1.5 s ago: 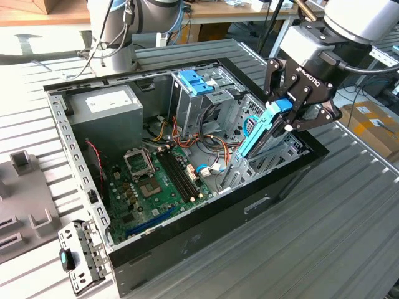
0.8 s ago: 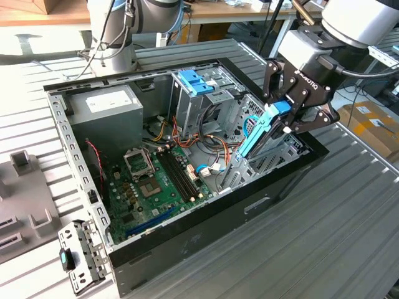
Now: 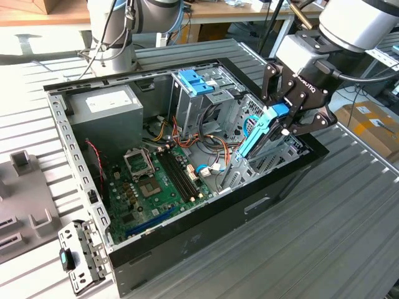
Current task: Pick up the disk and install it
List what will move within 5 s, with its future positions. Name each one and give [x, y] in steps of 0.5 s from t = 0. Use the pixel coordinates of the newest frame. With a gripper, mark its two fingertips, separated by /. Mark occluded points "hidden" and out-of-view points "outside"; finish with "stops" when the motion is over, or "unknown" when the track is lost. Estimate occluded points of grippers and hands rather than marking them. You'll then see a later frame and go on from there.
hard disk in blue caddy: [270, 131] [269, 132] [268, 134] [268, 134] [267, 134] [266, 135] [262, 141] [258, 147] [253, 155] [248, 163] [248, 163]
gripper: [266, 125]/[275, 136] [265, 127]/[274, 138] [264, 129]/[273, 140] [264, 129]/[273, 140] [264, 129]/[273, 140] [263, 128]/[274, 141] [263, 127]/[275, 142] [262, 127]/[275, 142] [261, 126]/[276, 143] [265, 132]/[271, 138] [268, 135]/[268, 135]

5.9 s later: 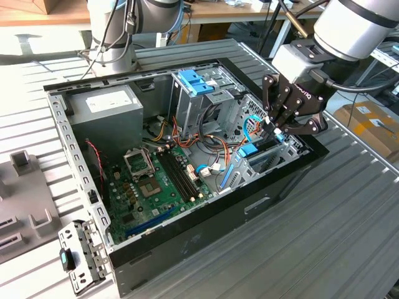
gripper: [268, 135]/[268, 135] [276, 132]/[276, 132] [279, 131]/[280, 131] [281, 130]/[281, 130] [285, 127]/[285, 127] [293, 123]/[293, 123] stops

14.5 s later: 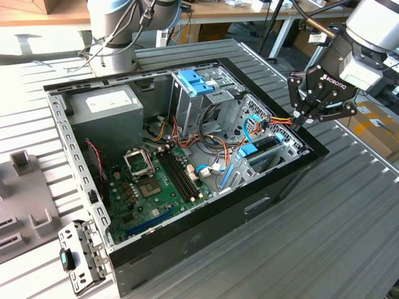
gripper: [295, 125]/[295, 125] [295, 125]/[295, 125] [295, 125]/[295, 126] [295, 126]/[295, 126] [295, 126]/[295, 126] [295, 126]/[295, 126] [295, 126]/[295, 126] [295, 126]/[295, 126] [294, 126]/[297, 127] [289, 124]/[302, 128] [291, 123]/[303, 128]

